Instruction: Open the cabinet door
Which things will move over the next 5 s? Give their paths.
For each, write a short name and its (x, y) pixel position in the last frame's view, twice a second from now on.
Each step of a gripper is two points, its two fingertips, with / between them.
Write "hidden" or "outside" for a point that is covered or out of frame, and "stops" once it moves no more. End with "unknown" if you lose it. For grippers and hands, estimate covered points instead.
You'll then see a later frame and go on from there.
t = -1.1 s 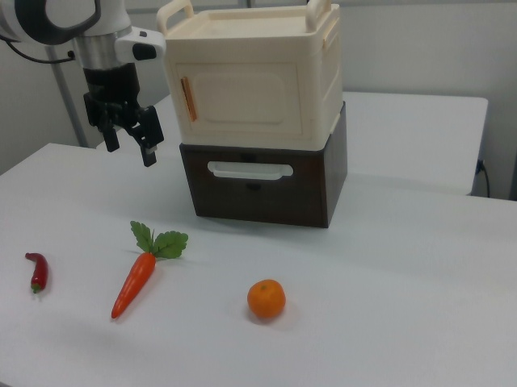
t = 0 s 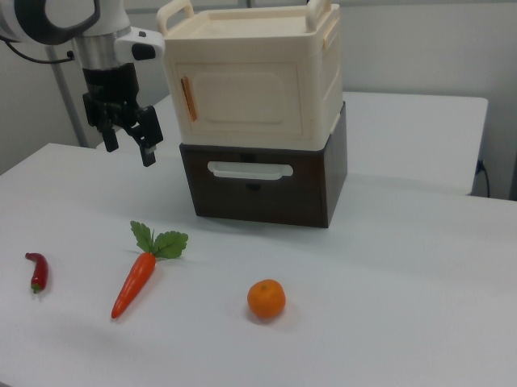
cream cabinet door with orange handle: (241, 99) (241, 99) (241, 99) (241, 99) (241, 99) (241, 99) (241, 98) (241, 98) (241, 100) (239, 107) (243, 116)
gripper: (149, 163)/(116, 150) (150, 163)/(116, 151) (150, 161)/(115, 147) (170, 149)/(137, 136) (186, 111)/(153, 101) (199, 105)/(171, 98) (194, 101)/(187, 100) (194, 101)/(188, 100) (190, 107)/(183, 106) (182, 128)/(174, 127) (186, 159)/(151, 148)

